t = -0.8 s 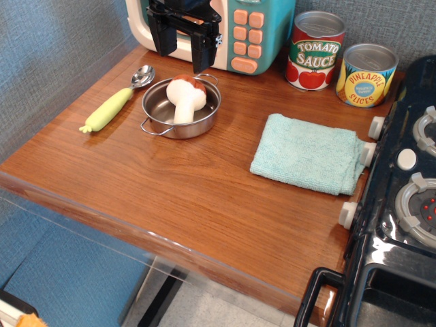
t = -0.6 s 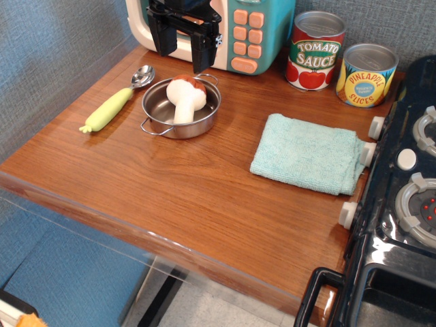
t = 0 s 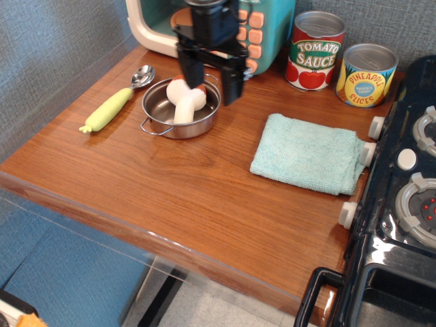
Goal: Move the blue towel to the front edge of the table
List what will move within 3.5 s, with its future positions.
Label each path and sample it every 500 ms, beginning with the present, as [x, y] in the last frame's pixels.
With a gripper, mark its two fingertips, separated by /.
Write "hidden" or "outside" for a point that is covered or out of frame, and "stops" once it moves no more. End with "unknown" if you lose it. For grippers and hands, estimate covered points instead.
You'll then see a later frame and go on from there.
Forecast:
light blue towel: [308, 155] [308, 155] [308, 155] [302, 160] [260, 188] [230, 209] [227, 216] [227, 216]
black robot gripper: [193, 87]/[230, 102] [259, 102]/[300, 124] [281, 143]/[320, 166] [276, 146]/[313, 170] [236, 169]/[269, 198] [207, 188]/[236, 222] [206, 188]/[240, 220] [215, 140]/[250, 170]

